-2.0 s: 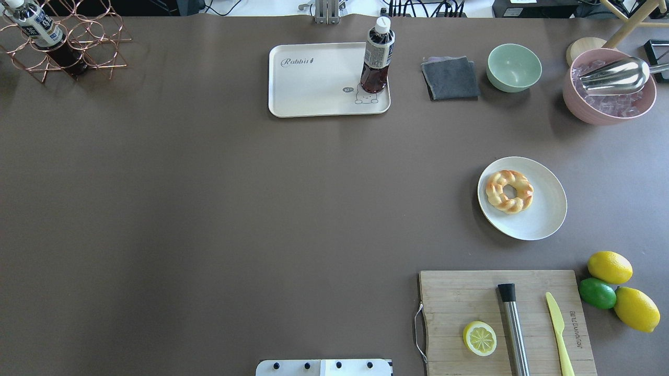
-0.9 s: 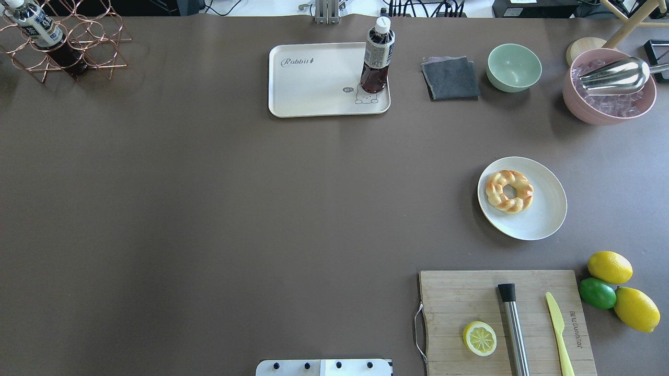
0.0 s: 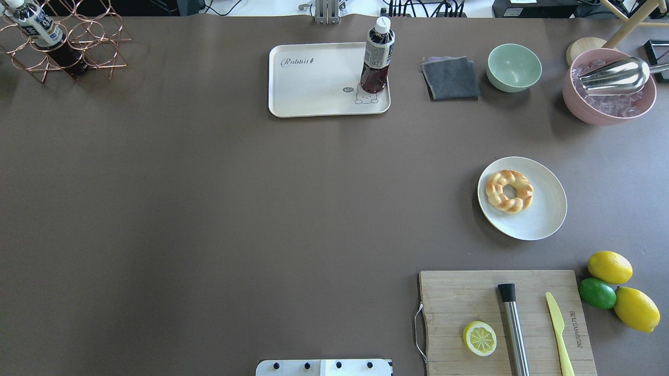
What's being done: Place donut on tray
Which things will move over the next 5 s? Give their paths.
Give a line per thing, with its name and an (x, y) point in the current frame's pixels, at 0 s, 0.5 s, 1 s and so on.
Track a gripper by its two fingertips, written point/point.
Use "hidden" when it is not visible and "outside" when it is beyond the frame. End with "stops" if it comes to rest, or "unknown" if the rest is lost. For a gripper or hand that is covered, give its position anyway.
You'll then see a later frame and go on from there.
white round plate: (523, 197) (523, 197) (523, 197) (523, 197) (523, 197) (523, 197) (521, 195) (502, 185) (454, 175) (392, 172) (342, 176)
golden twisted donut: (509, 191) (509, 191) (509, 191) (509, 191) (509, 191) (509, 191) (508, 188) (489, 178) (442, 168) (382, 163) (333, 165)
left gripper: outside outside outside outside outside outside outside outside outside (105, 150)/(115, 162) (222, 154)/(224, 169)
right gripper: outside outside outside (643, 188)/(633, 193) (593, 183)/(588, 190) (553, 181)/(551, 189) (557, 187)/(554, 192) (541, 182)/(540, 185) (498, 173)/(497, 177) (438, 174)/(437, 178) (391, 179)/(390, 183)

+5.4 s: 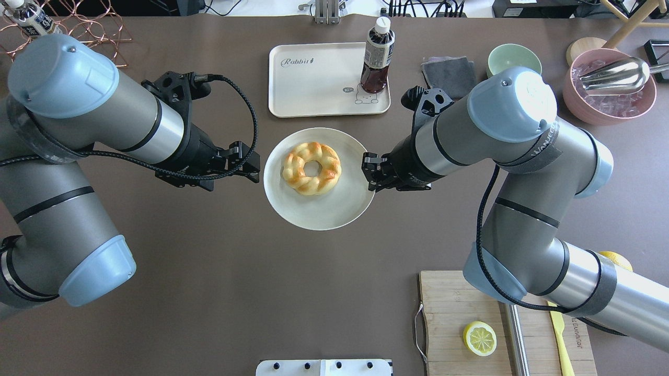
white round plate: (320, 179) (312, 182) (302, 185) (301, 189) (303, 173) (295, 134) (296, 108) (303, 90) (309, 76) stops
golden twisted donut: (311, 168) (304, 172) (295, 174) (293, 177) (296, 164) (289, 127) (291, 103) (297, 86) (303, 73) stops
left gripper: (259, 163)/(258, 176) (264, 168)/(263, 182) (263, 174)/(262, 187) (254, 181)/(253, 188) (258, 169)/(257, 176) (254, 136)/(253, 141) (261, 115)/(259, 120) (273, 103)/(271, 107) (283, 94)/(281, 97) (285, 96)/(281, 101) (286, 91)/(267, 110)
right gripper: (369, 183)/(370, 187) (363, 187)/(363, 191) (353, 192)/(354, 196) (352, 195)/(353, 200) (346, 185)/(349, 197) (372, 172)/(374, 184) (433, 168)/(433, 179) (514, 170)/(511, 179) (588, 171)/(581, 178) (631, 168)/(622, 175) (642, 169)/(633, 176)

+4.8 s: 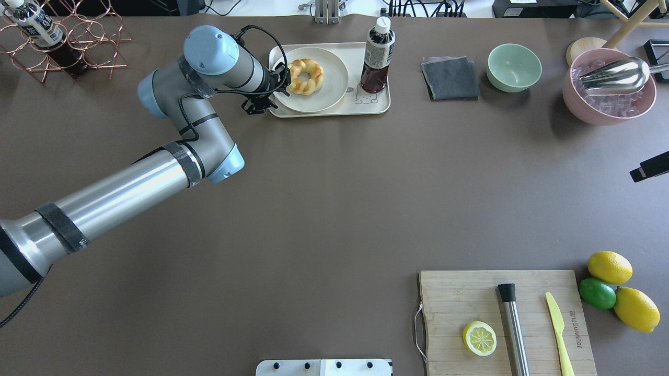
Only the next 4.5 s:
left gripper: (289, 93)/(277, 107) (270, 91)/(238, 115) (184, 109)/(141, 118) (72, 128)/(23, 117) outside outside outside outside outside outside
right gripper: (641, 169)/(631, 176) (646, 169)/(636, 176) (656, 174)/(645, 180) (665, 178)/(655, 184) (668, 179)/(659, 185) outside outside outside outside outside

